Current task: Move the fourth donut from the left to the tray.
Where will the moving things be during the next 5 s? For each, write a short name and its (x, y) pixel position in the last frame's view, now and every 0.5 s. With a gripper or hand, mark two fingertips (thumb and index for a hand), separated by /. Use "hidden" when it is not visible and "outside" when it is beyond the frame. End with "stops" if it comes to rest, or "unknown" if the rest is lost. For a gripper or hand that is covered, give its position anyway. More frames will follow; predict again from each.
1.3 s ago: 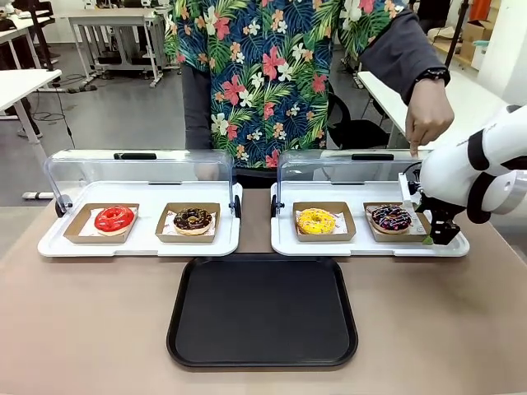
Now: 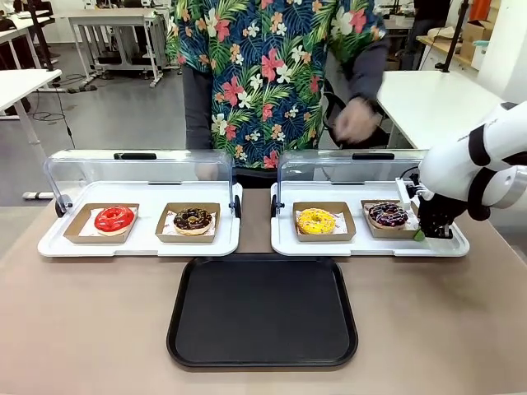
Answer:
chocolate donut with white drizzle in cardboard box: (391, 218) (390, 211) (390, 203) (366, 204) (333, 211) (331, 211) (285, 239) (261, 267) (255, 284) (254, 291) (254, 293)
robot gripper: (416, 239)/(411, 205) (415, 232)/(411, 198) (415, 226)/(411, 191) (391, 229)/(389, 192) (359, 237)/(358, 198) (357, 238)/(356, 199) (307, 268)/(309, 226) (283, 299)/(285, 253) (279, 317)/(281, 270) (278, 324)/(280, 275) (277, 327)/(279, 271)
human hand on the right: (336, 134)/(340, 147) (324, 153)/(329, 164) (312, 172)/(318, 180) (310, 175)/(317, 184) (308, 175)/(315, 184) (308, 175)/(315, 184) outside (305, 176)/(311, 184) stops

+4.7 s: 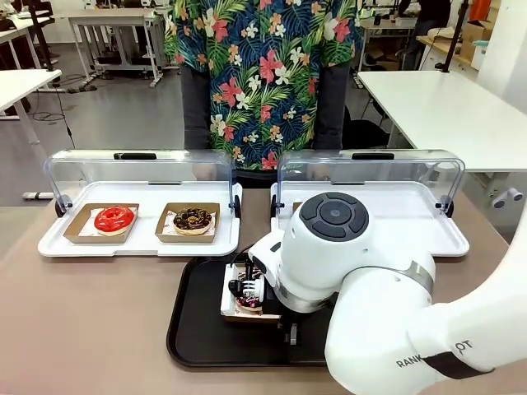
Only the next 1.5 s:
robot gripper: (278, 326)/(280, 276) (277, 328)/(279, 267) (281, 321)/(284, 258) (284, 316)/(287, 253)

